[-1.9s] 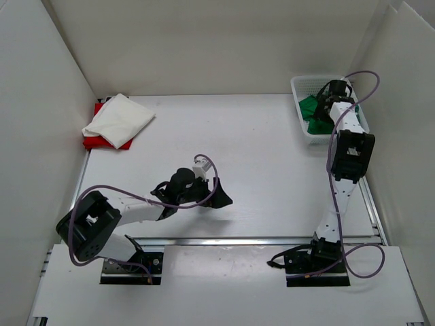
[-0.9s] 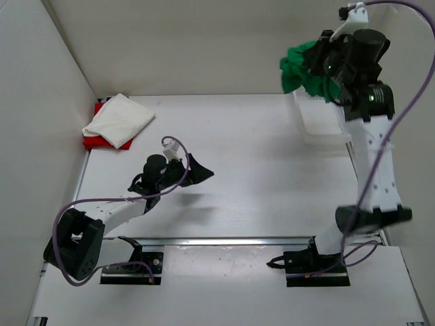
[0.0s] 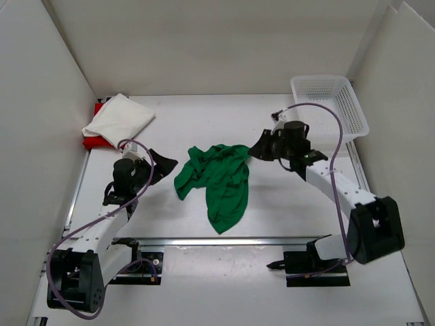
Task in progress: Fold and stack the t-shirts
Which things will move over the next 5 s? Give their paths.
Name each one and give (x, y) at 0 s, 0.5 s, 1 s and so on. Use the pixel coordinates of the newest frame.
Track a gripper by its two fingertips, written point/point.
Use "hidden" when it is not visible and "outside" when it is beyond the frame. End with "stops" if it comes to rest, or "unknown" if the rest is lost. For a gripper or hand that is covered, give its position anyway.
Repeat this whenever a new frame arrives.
green t-shirt: (218, 181) (218, 181) (218, 181) (218, 181) (219, 171) (201, 145) (186, 131) (207, 126) (224, 168) stops
robot's left gripper: (164, 169)/(176, 161) (190, 160)/(202, 160) (188, 159)/(201, 156) (195, 156)/(205, 154) (193, 145)/(193, 145) (145, 108)/(145, 108) (145, 71)/(145, 71) (237, 64)/(248, 64) (178, 150)/(193, 146) (189, 196)/(198, 196) (195, 195)/(195, 195)
robot's right gripper: (247, 152)/(249, 153) (245, 209)/(254, 207) (237, 167)/(248, 168) (231, 162)/(239, 162) (241, 153)/(242, 153) (262, 111)/(264, 110) (240, 137)/(241, 135) (199, 177)/(202, 173) (237, 150)/(239, 150) (227, 153)/(238, 150) (226, 159)/(236, 153)

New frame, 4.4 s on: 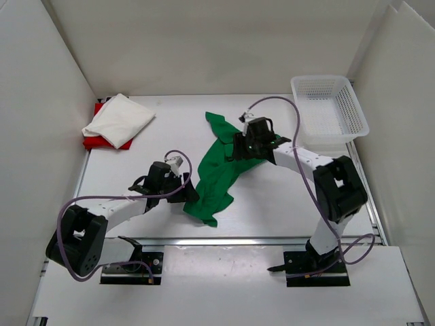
green t-shirt: (224, 168) (224, 167) (223, 166) (221, 122) (209, 146) (213, 178) (213, 179) (214, 177) (217, 173) (220, 167) (223, 157)
robot's left gripper: (187, 197)/(198, 196) (195, 195)/(195, 195) (194, 192)/(194, 192) (179, 121)/(179, 121) (152, 109)/(157, 105) (162, 160)/(175, 155) (178, 181)/(183, 178) (169, 147)/(171, 145) (178, 139)/(182, 137) (178, 178)/(182, 175) (189, 129)/(193, 126)
robot's right gripper: (232, 156)/(242, 154) (223, 160)/(233, 154) (233, 152)/(235, 151) (253, 89)/(256, 89) (259, 148)/(261, 147) (259, 208)/(271, 207) (265, 194)/(279, 196) (266, 170)/(268, 171) (278, 152)/(288, 157) (271, 176)/(273, 177) (276, 178)/(278, 179)

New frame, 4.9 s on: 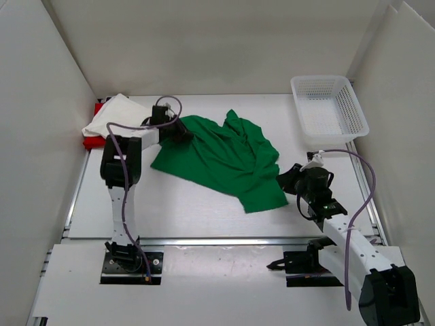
green t-shirt: (224, 159) (220, 153) (219, 151) (219, 151) (218, 152) (218, 153) (217, 154) (219, 148) (225, 128) (233, 135) (235, 114)
robot's left gripper: (188, 138)/(192, 135) (162, 148)/(168, 144) (143, 156)/(149, 149) (149, 152)/(151, 148) (150, 147)/(150, 147) (162, 146)/(162, 146) (165, 153)/(165, 153) (166, 150)/(166, 150) (122, 71)/(122, 71) (126, 73)/(126, 73) (156, 89)/(156, 89)
robot's right gripper: (276, 177)/(278, 177) (264, 185)/(266, 186) (261, 184)/(264, 184) (265, 185)/(268, 185) (268, 200)/(280, 203) (269, 213)/(279, 215) (268, 211)/(273, 212) (271, 197)/(273, 197) (314, 67)/(317, 67) (327, 31)/(330, 31) (290, 62)/(292, 62)

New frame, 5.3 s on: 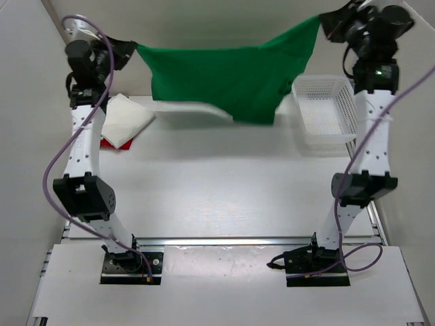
green t-shirt: (232, 73) (221, 98) (218, 145) (220, 155) (222, 148) (222, 144) (222, 143) (222, 143) (222, 143) (222, 144) (220, 157)
robot's left gripper: (135, 43)/(135, 43) (133, 97)/(133, 97) (144, 178)/(144, 178) (147, 178)/(147, 178) (145, 163)/(145, 163) (146, 155)/(146, 155) (138, 153)/(141, 148) (146, 178)/(148, 173) (150, 171)/(150, 171) (147, 172)/(147, 172) (142, 197)/(142, 197)
robot's right gripper: (318, 16)/(320, 16) (297, 91)/(299, 91) (282, 189)/(284, 190) (277, 198)/(278, 198) (281, 161)/(282, 162) (279, 140)/(281, 140) (274, 137)/(281, 140) (280, 175)/(285, 178) (286, 179)/(291, 182) (288, 179)/(289, 180) (293, 190)/(294, 191)

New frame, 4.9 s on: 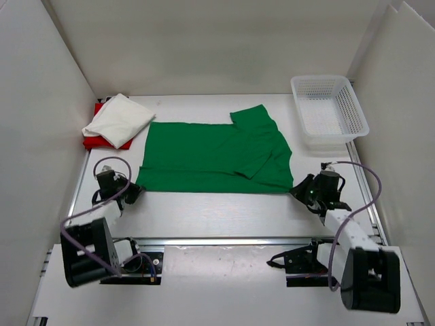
green t-shirt: (220, 155) (220, 164) (220, 164) (220, 164) (220, 164) (220, 164) (220, 164) (220, 164) (220, 164) (220, 168) (220, 173)
robot's left gripper: (143, 188)/(143, 188) (136, 199)/(149, 186) (183, 185)/(183, 184) (184, 188)/(185, 188) (177, 190)/(178, 190) (180, 189)/(180, 189) (181, 194)/(181, 194) (178, 191)/(178, 191) (189, 195)/(189, 195) (182, 202)/(182, 202) (169, 157)/(171, 156)
robot's right gripper: (291, 190)/(292, 191) (292, 188)/(299, 192) (256, 185)/(262, 186) (250, 184)/(254, 185) (245, 173)/(248, 173) (244, 164)/(245, 164) (249, 182)/(251, 182) (238, 159)/(239, 159) (239, 183)/(240, 183) (239, 202)/(240, 202) (237, 181)/(240, 180)

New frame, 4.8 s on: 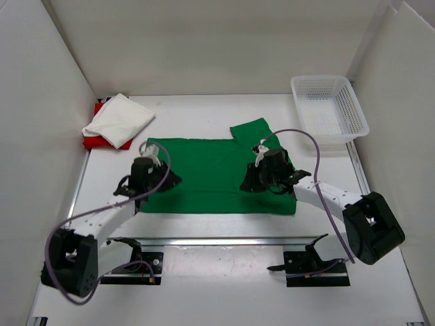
green t-shirt: (220, 173) (220, 173) (220, 173) (220, 173) (220, 173) (220, 173) (220, 173) (220, 173) (220, 172) (218, 174) (216, 183)
robot's left gripper: (178, 180)/(180, 179) (148, 147)/(153, 143) (143, 142)/(150, 139) (149, 140)/(153, 138) (149, 139)/(151, 138) (150, 140)/(150, 140) (152, 141)/(152, 141) (153, 140)/(153, 140) (152, 143)/(152, 143) (148, 138)/(148, 138) (144, 150)/(144, 150)
robot's right gripper: (239, 189)/(242, 188) (238, 198)/(241, 197) (237, 197)/(239, 197) (239, 191)/(241, 191) (244, 182)/(246, 181) (254, 149)/(257, 149) (261, 116)/(270, 117) (260, 121)/(265, 121) (260, 119)/(262, 119) (262, 134)/(264, 134) (279, 164)/(280, 164)

